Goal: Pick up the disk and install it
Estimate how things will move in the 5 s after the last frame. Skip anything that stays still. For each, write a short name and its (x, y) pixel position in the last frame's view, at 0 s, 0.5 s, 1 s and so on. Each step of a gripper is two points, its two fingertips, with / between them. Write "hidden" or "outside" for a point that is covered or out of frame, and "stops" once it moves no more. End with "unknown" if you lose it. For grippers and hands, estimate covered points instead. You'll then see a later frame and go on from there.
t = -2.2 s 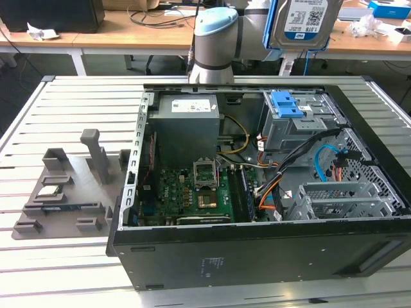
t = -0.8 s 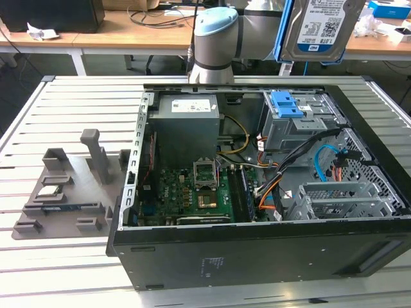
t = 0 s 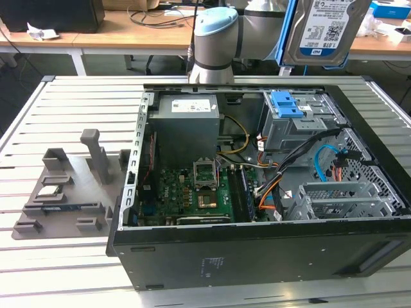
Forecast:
hard disk in blue caddy: (324, 21) (326, 23) (329, 25) (331, 28) (336, 32) (341, 36) (346, 41) (351, 46) (356, 50) (360, 55) (364, 59)
gripper: outside outside outside outside outside/(336, 3) (333, 1)/(342, 8) (337, 5)/(347, 13) (341, 9)/(351, 17) (345, 13)/(355, 22) (349, 18)/(360, 27) (352, 21)/(364, 31)

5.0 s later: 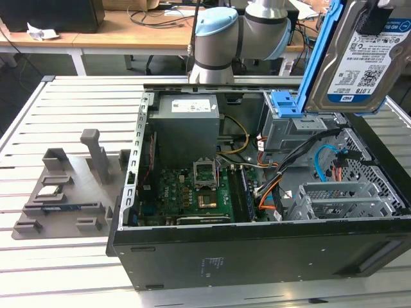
hard disk in blue caddy: (364, 59) (369, 65) (374, 71) (378, 78) (382, 86) (386, 94) (390, 102) (390, 108) (385, 112) (381, 117) (376, 121)
gripper: (352, 21)/(364, 31) (358, 27)/(370, 38) (363, 33)/(377, 44) (370, 39)/(384, 52) (374, 44)/(389, 57) (380, 50)/(396, 64) (385, 57)/(402, 72) (390, 67)/(408, 83) (384, 64)/(399, 81) (376, 79)/(390, 96) (370, 88)/(383, 105)

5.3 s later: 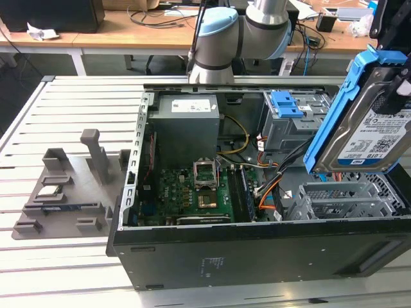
hard disk in blue caddy: (373, 123) (367, 132) (363, 139) (360, 144) (360, 147) (360, 148) (360, 148) (361, 148) (361, 149) (361, 152) (359, 156)
gripper: (367, 92)/(379, 109) (360, 104)/(372, 120) (357, 111)/(368, 127) (354, 118)/(364, 133) (352, 122)/(362, 136) (354, 122)/(365, 137) (355, 122)/(365, 137) (355, 122)/(365, 137) (355, 124)/(366, 139) (356, 127)/(366, 141) (355, 130)/(365, 145)

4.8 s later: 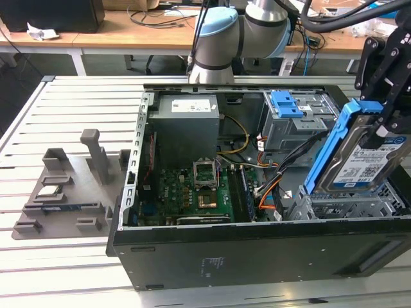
hard disk in blue caddy: (360, 154) (358, 158) (356, 162) (353, 167) (351, 172) (348, 177) (344, 184) (335, 198) (333, 201) stops
gripper: (355, 130)/(365, 144) (354, 133)/(364, 147) (350, 138)/(360, 153) (346, 145)/(355, 160) (342, 151)/(350, 166) (338, 157)/(346, 172) (336, 160)/(344, 175) (336, 160)/(344, 175) (335, 156)/(347, 178) (338, 164)/(342, 172) (340, 168)/(340, 168)

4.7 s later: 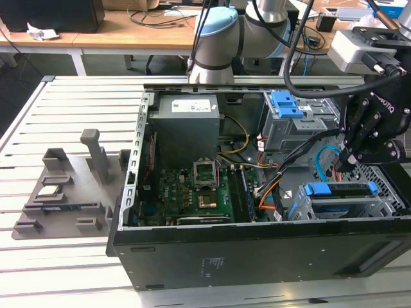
gripper: (339, 167)/(340, 168) (340, 168)/(340, 168) (350, 167)/(350, 167) (359, 164)/(359, 164) (360, 156)/(361, 156) (357, 149)/(357, 150) (355, 147)/(359, 153) (352, 144)/(360, 156) (349, 148)/(357, 160) (349, 149)/(357, 160) (352, 153)/(354, 156)

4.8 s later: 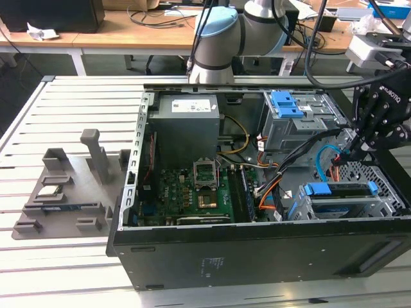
black power connector with coloured wires: (351, 157) (354, 164) (357, 170) (359, 176) (358, 179) (356, 181) (355, 183) stops
gripper: (352, 153)/(354, 156) (352, 153)/(354, 156) (353, 159)/(355, 162) (358, 172)/(360, 175) (356, 177)/(358, 180) (355, 178)/(357, 181) (354, 179)/(356, 182) (353, 178)/(356, 185) (361, 166)/(361, 167) (366, 160)/(366, 160) (366, 159)/(366, 159)

